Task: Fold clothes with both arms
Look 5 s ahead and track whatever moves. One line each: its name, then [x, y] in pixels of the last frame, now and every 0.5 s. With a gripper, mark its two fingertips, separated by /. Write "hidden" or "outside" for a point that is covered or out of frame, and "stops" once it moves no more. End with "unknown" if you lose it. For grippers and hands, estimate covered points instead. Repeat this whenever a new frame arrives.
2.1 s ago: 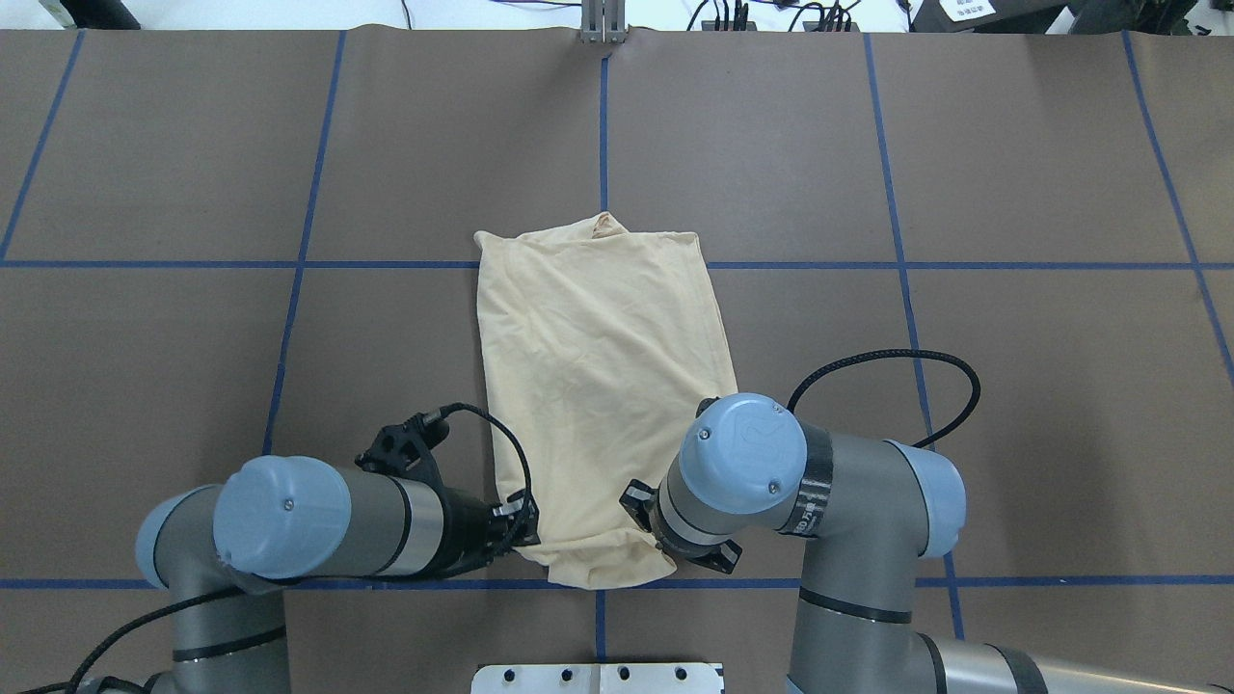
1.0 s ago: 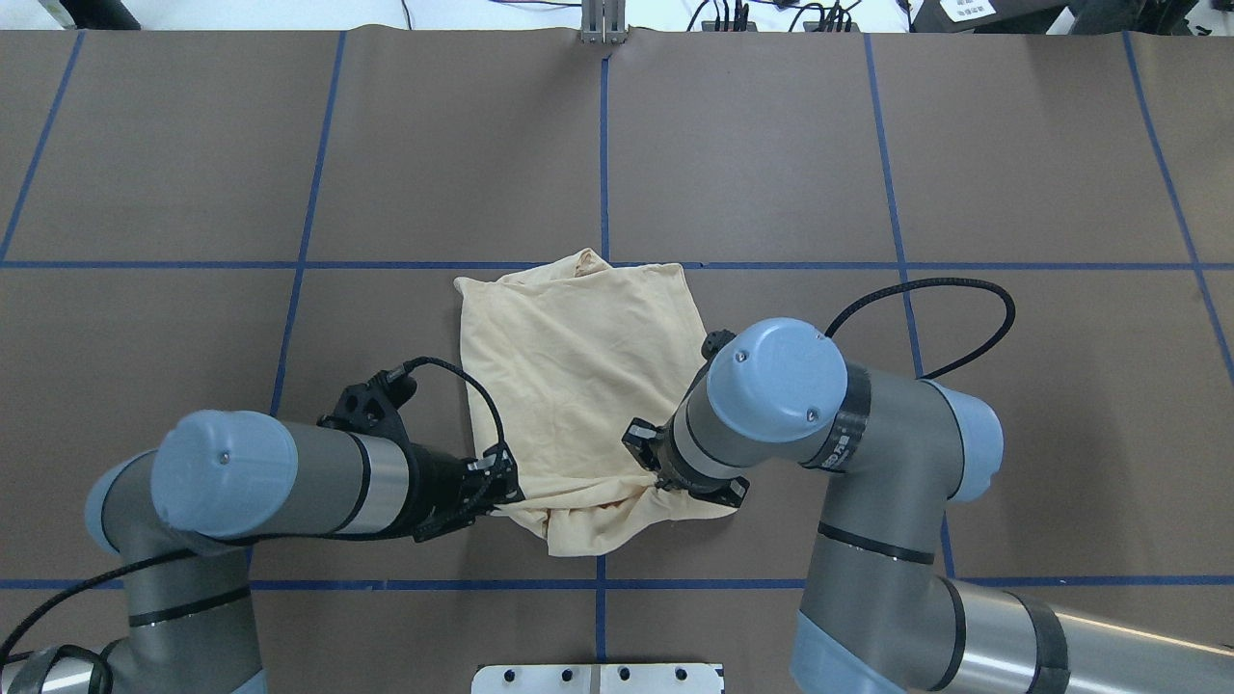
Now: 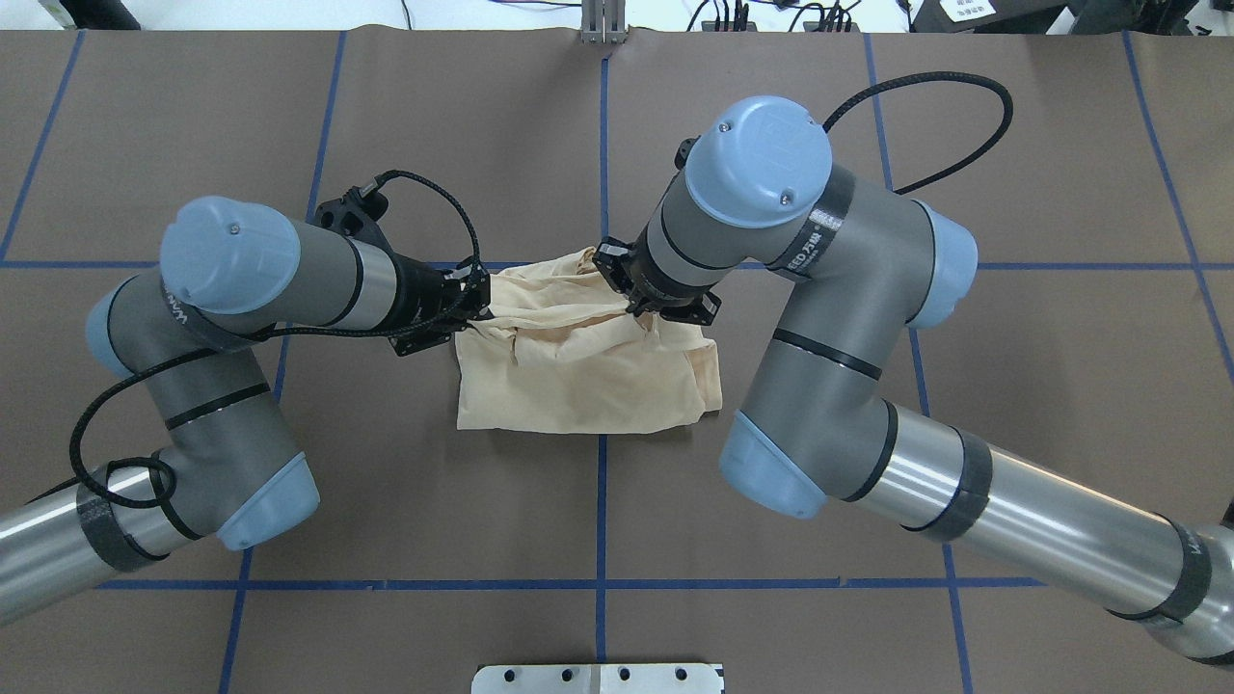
cream shirt: [586, 351] [580, 344] [574, 337] stops
robot's left gripper: [483, 322]/[487, 319] [467, 297]/[471, 294] [476, 291]/[479, 288] [472, 291]/[484, 279] [434, 279]/[481, 234] [370, 284]/[423, 236] [312, 315]/[369, 269] [303, 320]/[360, 273] [299, 314]/[356, 267] stops
robot's right gripper: [636, 311]/[638, 312] [627, 272]/[629, 273] [616, 264]/[617, 265] [612, 261]/[615, 263] [589, 241]/[633, 266] [559, 275]/[625, 303] [548, 331]/[618, 333] [544, 346]/[613, 336] [539, 328]/[606, 317] [535, 257]/[601, 249] [555, 221]/[620, 212]

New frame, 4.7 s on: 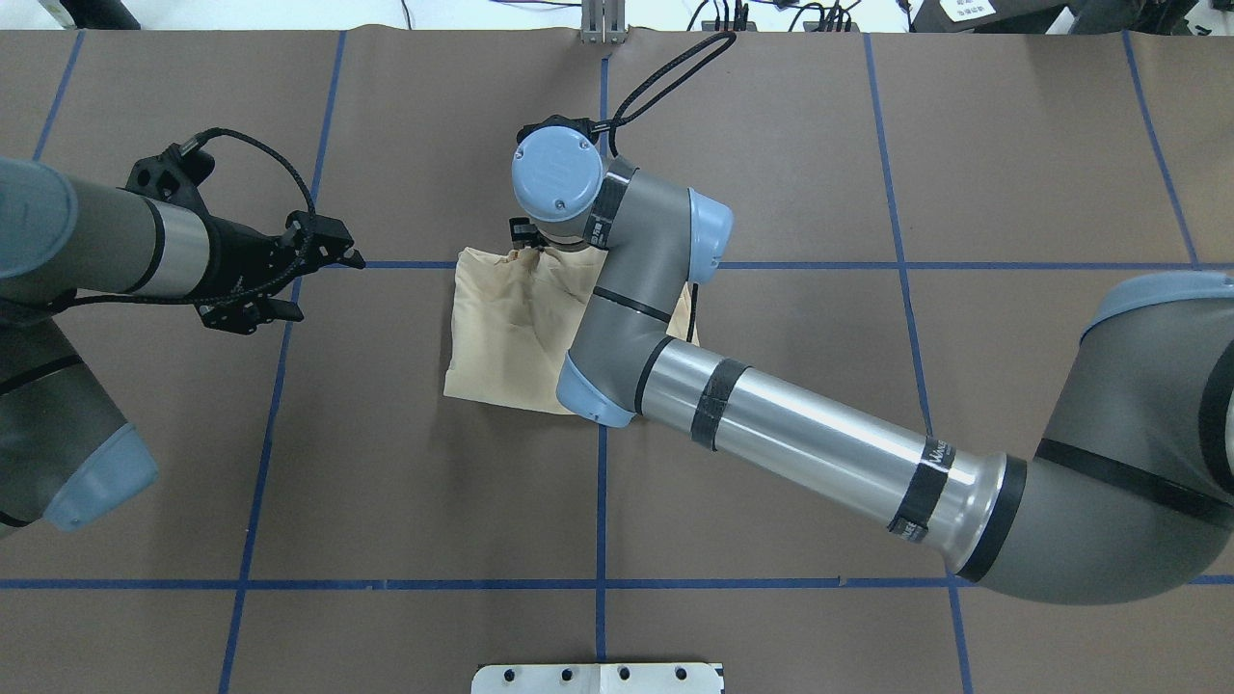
robot's left gripper: [301, 309]/[357, 262] [300, 306]/[357, 258] [298, 306]/[355, 258] [300, 307]/[357, 258] [302, 307]/[359, 258] [303, 308]/[360, 259] [295, 304]/[354, 257] [200, 266]/[267, 235] [68, 208]/[143, 188] [1, 177]/[81, 162] outside/[40, 171]
robot's right gripper: [548, 239]/[612, 230] [547, 210]/[612, 201] [526, 250]/[595, 243] [544, 293]/[610, 287] [570, 285]/[636, 279] [617, 242]/[680, 234] [613, 211]/[679, 203] [668, 181]/[740, 178] [812, 169]/[887, 166] [920, 200]/[996, 194] [1037, 199]/[1117, 189]

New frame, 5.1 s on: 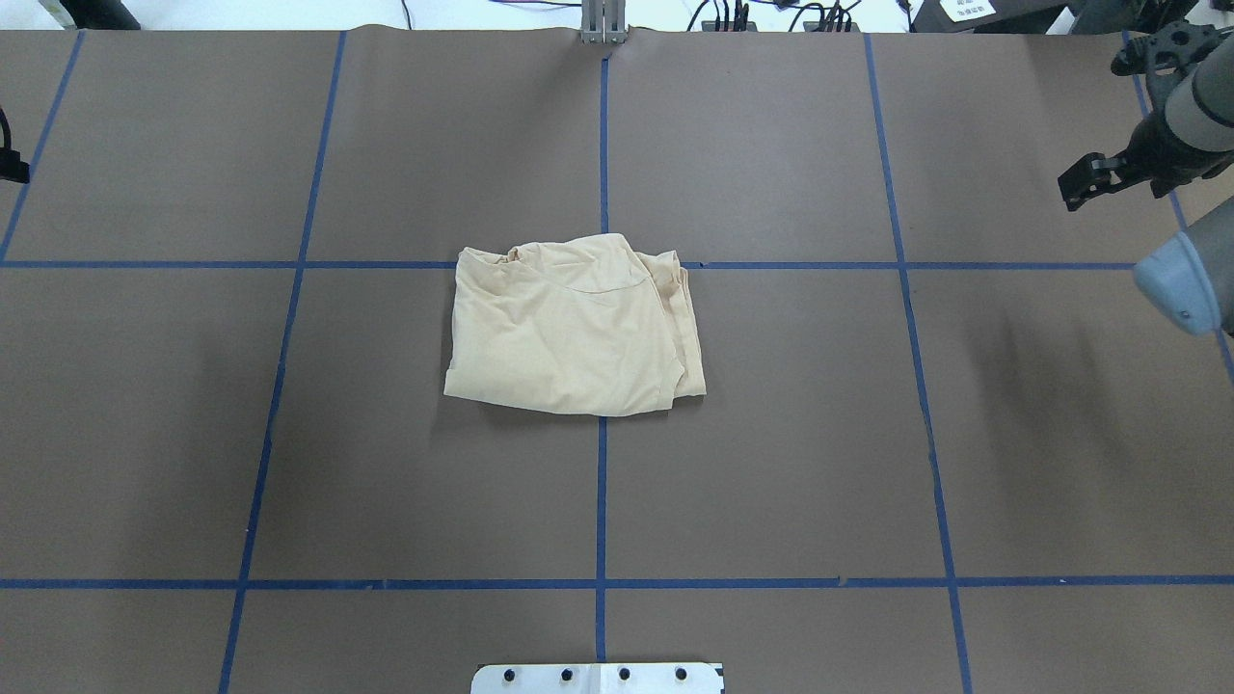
robot's left gripper: outside/[18, 175] outside outside outside outside outside outside outside outside stops
robot's right gripper: [1071, 204]/[1150, 192] [1189, 238]/outside outside outside outside outside outside outside outside stops

